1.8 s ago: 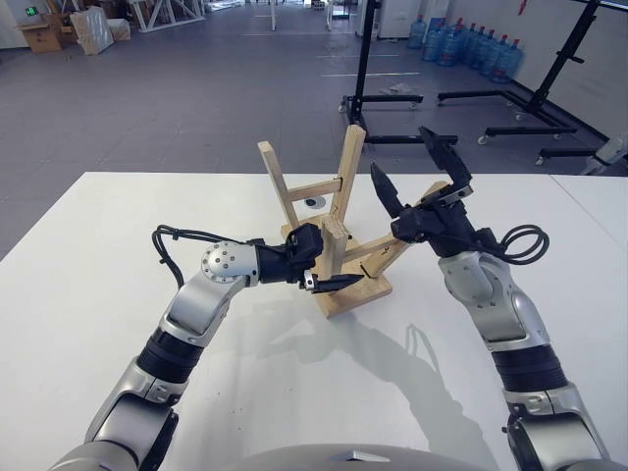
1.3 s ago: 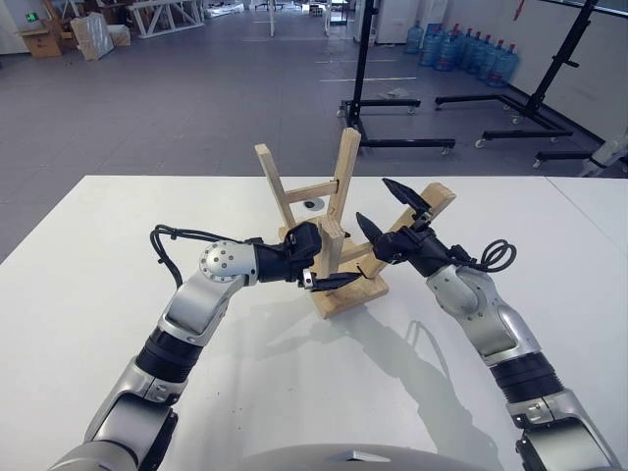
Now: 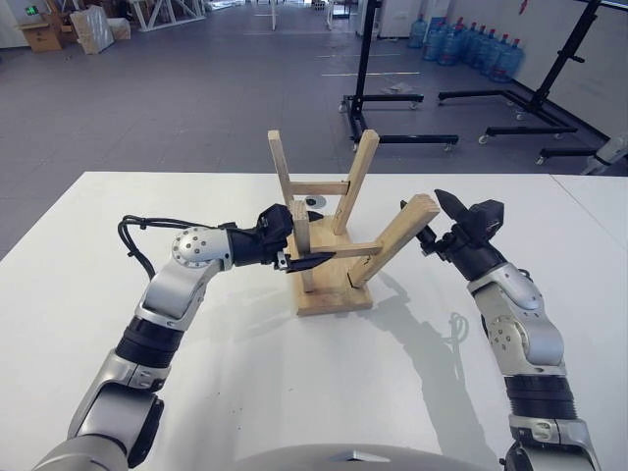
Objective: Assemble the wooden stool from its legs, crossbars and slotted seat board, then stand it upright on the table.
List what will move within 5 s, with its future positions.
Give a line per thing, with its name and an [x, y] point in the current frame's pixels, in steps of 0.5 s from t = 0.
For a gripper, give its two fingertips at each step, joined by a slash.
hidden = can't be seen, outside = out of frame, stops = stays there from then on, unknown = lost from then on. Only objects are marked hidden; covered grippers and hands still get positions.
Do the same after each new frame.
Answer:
wooden stool: [338, 230] [318, 230] [312, 228] [314, 227] [314, 226] [315, 224] [301, 232] [282, 245] [268, 252] stops
left gripper: [325, 216]/[336, 253] [269, 222]/[286, 254] [243, 154]/[267, 186] [279, 122]/[306, 136] [292, 121]/[322, 139] [305, 121]/[338, 142] [310, 161]/[338, 184] [298, 195]/[317, 223] [288, 195]/[304, 226] [292, 133]/[318, 169] [194, 180]/[217, 211]
right gripper: [435, 189]/[401, 200] [406, 193]/[381, 224] [418, 142]/[387, 168] [327, 148]/[314, 192] [362, 132]/[350, 158] [398, 115]/[385, 125] [414, 126]/[399, 130] [423, 150]/[405, 155] [396, 199]/[381, 214] [348, 241]/[339, 267] [333, 244]/[324, 273]

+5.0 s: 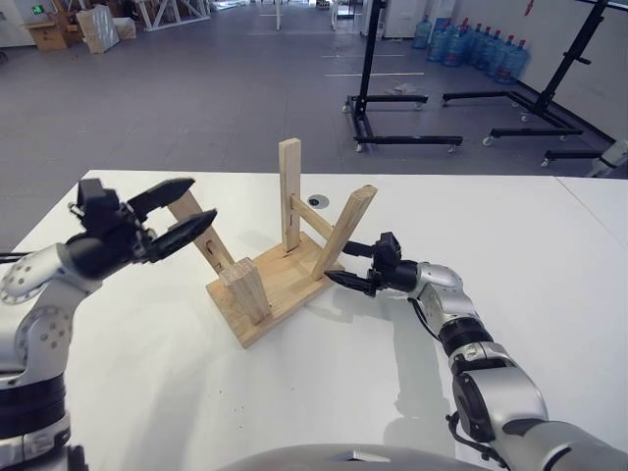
wooden stool: [270, 251] [270, 262] [299, 261] [329, 260] [330, 256] [330, 255] [322, 256] [318, 265] [325, 319] [328, 333] [326, 332]
left gripper: [194, 180]/[217, 211] [198, 308]/[217, 335] [243, 294]/[257, 322] [287, 280]/[296, 310] [287, 274]/[296, 304] [274, 274]/[286, 304] [276, 284]/[285, 302] [269, 295]/[277, 311] [269, 333]/[278, 345] [269, 326]/[278, 326] [252, 335]/[260, 349]
right gripper: [333, 244]/[324, 273] [332, 276]/[325, 315] [341, 277]/[336, 316] [351, 279]/[347, 317] [377, 270]/[359, 301] [375, 282]/[364, 298] [367, 288]/[362, 303] [367, 292]/[365, 306] [389, 330]/[385, 342] [386, 346]/[380, 353] [393, 350]/[389, 368]

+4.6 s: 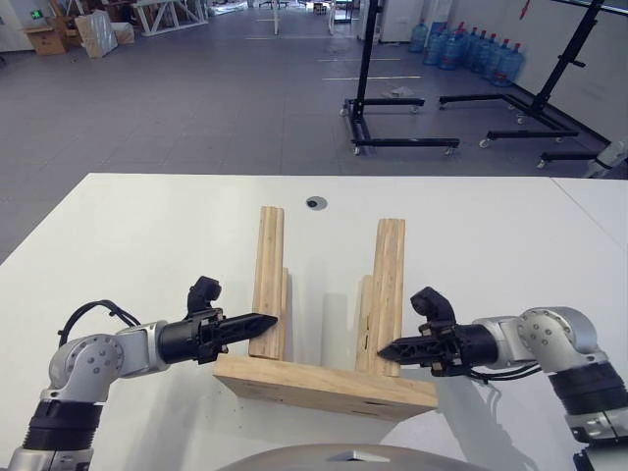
wooden stool: [328, 334] [326, 331] [324, 329] [326, 323] [332, 316] [342, 304] [362, 260] [362, 172] [357, 161] [351, 192] [344, 203]
left gripper: [269, 322]/[278, 319] [248, 338]/[255, 356] [227, 355]/[233, 393] [230, 357]/[234, 397] [248, 350]/[251, 379] [264, 336]/[266, 357] [271, 287]/[272, 308] [267, 214]/[276, 227] [257, 193]/[259, 185] [267, 201]/[268, 188] [256, 196]/[256, 181]
right gripper: [384, 347]/[377, 353] [396, 350]/[392, 372] [408, 353]/[406, 391] [408, 358]/[406, 395] [401, 363]/[396, 391] [400, 363]/[393, 382] [429, 315]/[420, 326] [450, 187]/[458, 167] [459, 166]/[466, 146] [437, 186]/[443, 168] [420, 197]/[425, 173]

